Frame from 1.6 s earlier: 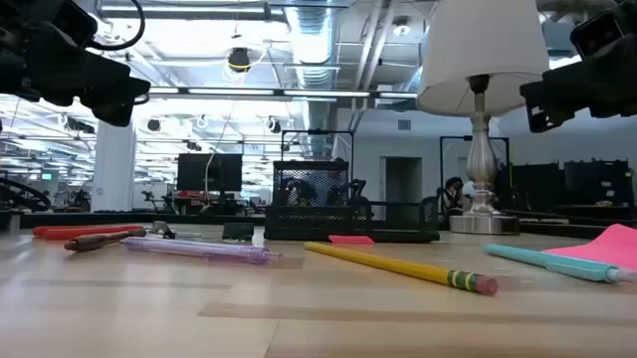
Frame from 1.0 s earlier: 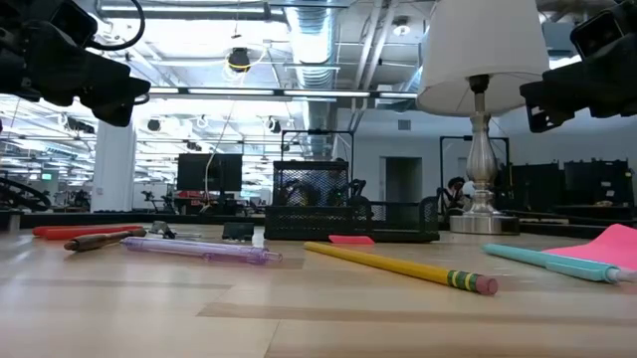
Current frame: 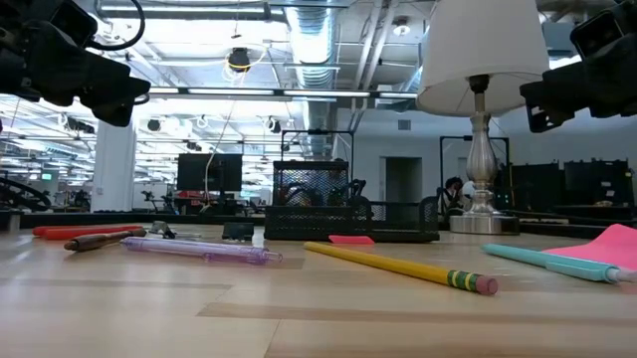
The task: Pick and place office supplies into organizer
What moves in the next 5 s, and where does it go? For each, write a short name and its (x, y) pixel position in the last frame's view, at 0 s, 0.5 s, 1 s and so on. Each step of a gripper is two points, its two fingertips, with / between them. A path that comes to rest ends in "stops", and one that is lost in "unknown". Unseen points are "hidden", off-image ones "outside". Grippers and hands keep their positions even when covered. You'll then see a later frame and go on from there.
red-handled scissors: (88, 232) (88, 232) (88, 232) (88, 232) (88, 232) (88, 232) (88, 232) (88, 232) (88, 232) (104, 215) (183, 132)
robot's left gripper: (148, 87)/(129, 75) (148, 87)/(129, 75) (148, 87)/(129, 75) (148, 87)/(129, 75) (154, 76)/(137, 61) (162, 96)/(152, 79) (159, 172)/(159, 163) (114, 192)/(114, 184) (78, 244)/(78, 246) (87, 248)/(88, 248) (164, 135)/(164, 135)

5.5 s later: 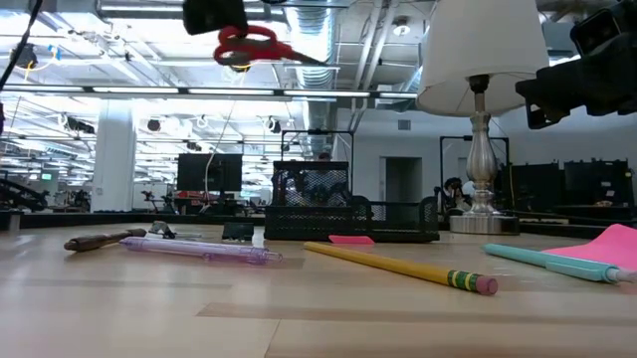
red-handled scissors: (263, 49) (276, 103) (289, 85) (256, 77) (259, 114) (282, 125) (292, 127) (292, 127) (292, 127) (292, 127) (304, 127)
robot's left gripper: (248, 34)/(249, 33) (258, 78)/(259, 77) (281, 55)/(282, 54) (252, 35)/(253, 34) (262, 81)/(264, 79) (296, 72)/(304, 63) (304, 50)/(313, 41) (295, 65)/(295, 60) outside outside outside
robot's right gripper: (536, 78)/(517, 89) (537, 39)/(519, 43) (487, 7)/(472, 9) (415, 72)/(408, 66) (412, 86)/(406, 78) (416, 98)/(410, 90) (418, 96)/(411, 91) (405, 46)/(398, 44) (357, 49)/(351, 48) (297, 82)/(293, 75) (290, 114)/(286, 109)

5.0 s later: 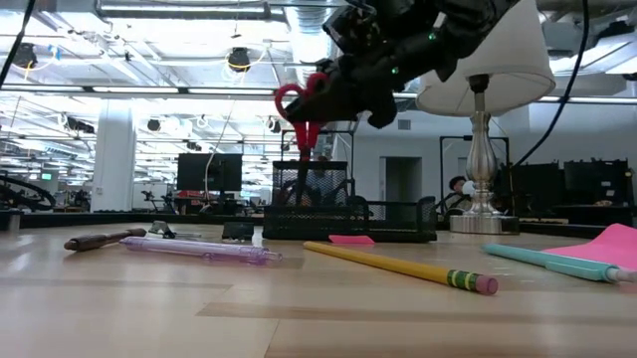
red-handled scissors: (305, 127) (300, 104) (311, 125) (317, 150) (317, 165) stops
black mesh desk organizer: (339, 207) (322, 195) (317, 205) stops
pink eraser: (351, 240) (351, 240) (351, 240) (351, 240) (351, 240) (351, 240) (334, 239) (311, 239) stops
robot's left gripper: outside outside outside outside outside outside outside outside outside (122, 21)/(129, 13) (100, 156)/(110, 156)
robot's right gripper: (290, 116)/(287, 111) (283, 82)/(283, 82) (293, 99)/(294, 101) (295, 109)/(298, 114) (312, 78)/(315, 86) (391, 105)/(384, 118) (395, 215)/(395, 215) (380, 212)/(380, 212) (380, 160)/(380, 160) (402, 42)/(402, 42) (409, 58)/(409, 58)

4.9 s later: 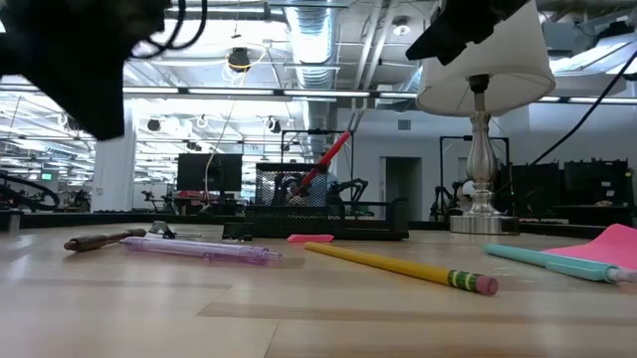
brown pen: (105, 240) (105, 240) (105, 240) (105, 240) (105, 240) (105, 240) (85, 239) (151, 165) (248, 76) (271, 98) (309, 130)
robot's left gripper: (106, 143)/(115, 141) (125, 184)/(146, 187) (129, 219)/(153, 220) (133, 217)/(158, 218) (122, 238)/(147, 242) (138, 247)/(161, 248) (150, 248)/(152, 248) (239, 141)/(241, 141) (268, 48)/(270, 49) (309, 69)/(310, 69) (335, 104)/(336, 104)

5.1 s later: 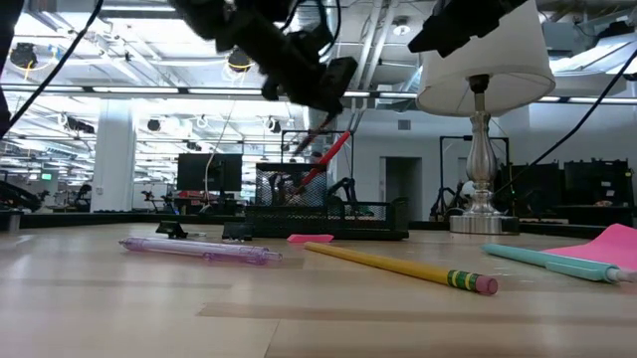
brown pen: (314, 134) (298, 169) (296, 185) stops
robot's left gripper: (340, 109)/(341, 109) (324, 138)/(326, 138) (324, 143)/(329, 143) (342, 103)/(350, 103) (234, 37)/(239, 31) (176, 127)/(182, 118) (167, 185)/(170, 177) (171, 214)/(166, 208) (192, 207)/(181, 208) (194, 199)/(174, 199) (182, 216)/(163, 218)
robot's right gripper: (412, 49)/(412, 49) (412, 50)/(412, 50) (403, 65)/(403, 66) (403, 80)/(403, 80) (422, 77)/(422, 77) (400, 74)/(400, 74) (398, 93)/(398, 93) stops

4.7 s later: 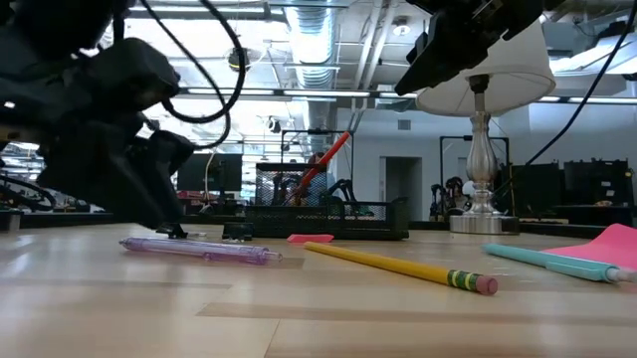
translucent purple pen: (201, 250) (201, 250) (201, 250) (212, 249) (228, 249) (242, 214) (262, 93) (267, 133) (265, 149) (264, 165) (263, 181)
robot's left gripper: (181, 220)/(162, 222) (179, 209)/(159, 210) (186, 248)/(164, 253) (192, 285)/(172, 292) (189, 286)/(186, 287) (235, 207)/(233, 208) (263, 88)/(262, 89) (268, 127)/(267, 128) (265, 160)/(261, 161) (265, 156)/(255, 159) (279, 65)/(275, 66)
robot's right gripper: (399, 91)/(399, 91) (399, 92)/(399, 92) (399, 91)/(398, 91) (399, 91)/(398, 91) (398, 91)/(398, 91) (392, 84)/(392, 84) (445, 102)/(445, 102) (517, 201)/(517, 201) (503, 221)/(503, 221) stops

